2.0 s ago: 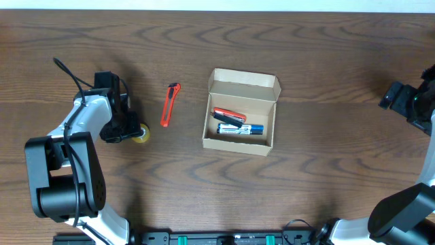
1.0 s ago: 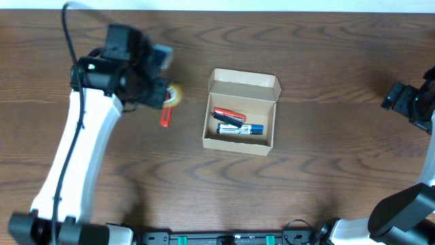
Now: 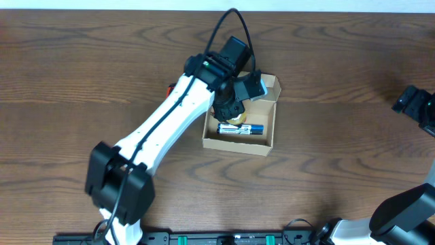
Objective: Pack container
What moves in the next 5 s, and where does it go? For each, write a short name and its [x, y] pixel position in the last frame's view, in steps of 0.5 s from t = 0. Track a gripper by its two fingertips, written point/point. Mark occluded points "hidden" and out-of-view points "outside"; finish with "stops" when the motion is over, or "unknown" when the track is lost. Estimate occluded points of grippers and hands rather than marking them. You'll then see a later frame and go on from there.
yellow tape roll: [236, 116] [232, 127] [229, 135] stops
robot's left gripper: [233, 106]/[233, 107] [227, 125]/[227, 126] [225, 119]/[230, 133] [217, 97]/[225, 117] [142, 51]/[175, 71] [140, 73]/[172, 81] [154, 99]/[178, 103] [159, 94]/[183, 98] [155, 100]/[178, 103] [157, 102]/[177, 105] [160, 105]/[174, 107]

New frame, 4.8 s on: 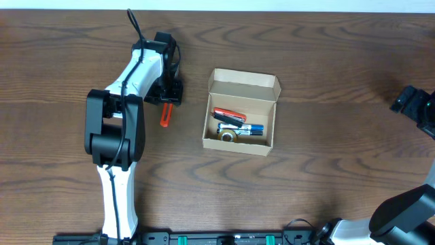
red utility knife: [170, 104] [169, 105] [169, 100] [198, 81] [231, 98] [237, 111] [238, 118] [237, 124] [235, 127] stops
robot's left gripper: [159, 104]/[176, 106] [164, 107]/[172, 108] [168, 106]/[170, 107] [186, 67]/[188, 69] [231, 97]/[231, 100] [233, 106]/[233, 109] [234, 112]/[234, 114] [235, 119]/[234, 124] [232, 114]/[231, 127] [220, 81]/[228, 107] [113, 57]/[147, 65]
robot's right gripper: [396, 106]/[427, 128] [397, 106]/[427, 128] [396, 106]/[427, 128] [396, 106]/[427, 128] [396, 106]/[426, 127] [396, 106]/[426, 127] [396, 106]/[426, 128] [395, 106]/[426, 128] [395, 106]/[426, 128] [395, 106]/[426, 128] [359, 78]/[372, 78]

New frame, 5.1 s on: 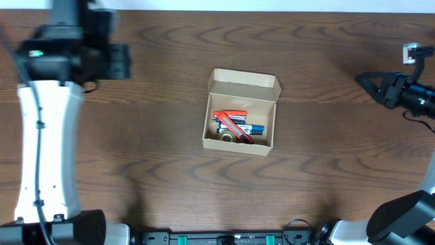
robot's left gripper: [103, 61]/[128, 61] [103, 67]/[114, 67] [119, 81]/[123, 80] [143, 80]/[144, 80] [157, 77]/[157, 77] [169, 82]/[169, 81] [181, 81]/[181, 80] [186, 85]/[186, 84] [193, 89]/[193, 88] [196, 87]/[196, 87] [202, 83]/[202, 83]
robot's right gripper: [358, 76]/[362, 76] [347, 82]/[347, 82] [338, 97]/[338, 97] [324, 104]/[324, 104] [307, 95]/[307, 95] [312, 94]/[312, 94] [300, 104]/[300, 104] [287, 98]/[287, 98] [285, 98]/[285, 98] [279, 104]/[279, 104] [277, 103]/[277, 103]

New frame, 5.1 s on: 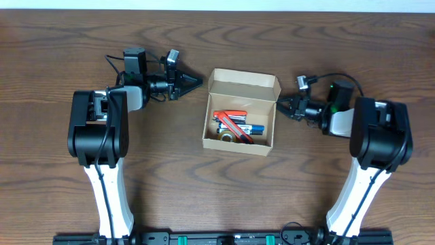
cardboard box with lid: [241, 112] [241, 110] [241, 110] [241, 110] [242, 103] [244, 98] [245, 102] [245, 108] [241, 116] [235, 128] [235, 128]
robot's left gripper: [202, 82]/[202, 82] [202, 82]/[202, 82] [204, 85]/[204, 85] [208, 88]/[208, 88] [210, 74]/[210, 74] [211, 68]/[211, 68] [212, 61]/[212, 61] [212, 61]/[212, 61] [207, 59]/[207, 59] [198, 55]/[198, 55] [196, 43]/[194, 56]
robot's right gripper: [273, 103]/[273, 103] [268, 100]/[268, 100] [269, 99]/[269, 99] [269, 99]/[269, 99] [270, 95]/[270, 95] [271, 92]/[271, 92] [272, 90]/[272, 90] [269, 89]/[269, 89] [258, 87]/[258, 87] [243, 104]/[243, 104] [266, 101]/[262, 82]

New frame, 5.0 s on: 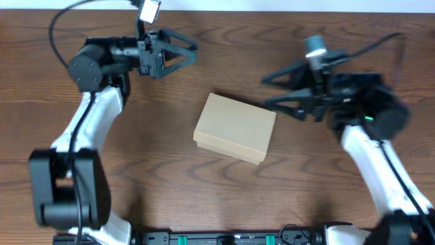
cardboard box with lid: [235, 128] [235, 128] [235, 128] [235, 128] [235, 128] [235, 128] [235, 128] [235, 128] [235, 129] [235, 129] [230, 118]
robot's left gripper: [196, 43]/[194, 56] [159, 8]/[160, 25] outside [50, 9]/outside [17, 67]/[63, 55] [31, 70]/[80, 63] [39, 70]/[87, 64] [41, 70]/[89, 63] [42, 69]/[90, 63] stops
robot's right gripper: [266, 101]/[262, 82] [315, 59]/[317, 25] [357, 7]/outside outside [283, 62]/[318, 41] [235, 109]/[252, 84] [243, 120]/[243, 120] [241, 146]/[241, 146] [242, 148]/[242, 148] [241, 150]/[241, 150] [236, 136]/[236, 136]

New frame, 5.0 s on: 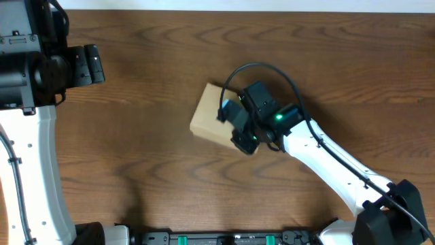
robot's left gripper: [44, 68]/[92, 63] [64, 52]/[110, 55] [102, 76]/[139, 83] [96, 132]/[138, 140] [87, 126]/[129, 130] [102, 101]/[141, 110] [108, 114]/[144, 123] [107, 130]/[143, 138] [108, 135]/[144, 143] stops
robot's right gripper: [236, 136]/[236, 136] [266, 61]/[296, 47] [339, 67]/[347, 66] [341, 121]/[366, 121] [325, 141]/[356, 139] [318, 138]/[346, 136] [317, 127]/[357, 123] [317, 127]/[357, 123] [314, 133]/[353, 129] [315, 124]/[357, 117] [313, 138]/[360, 128]

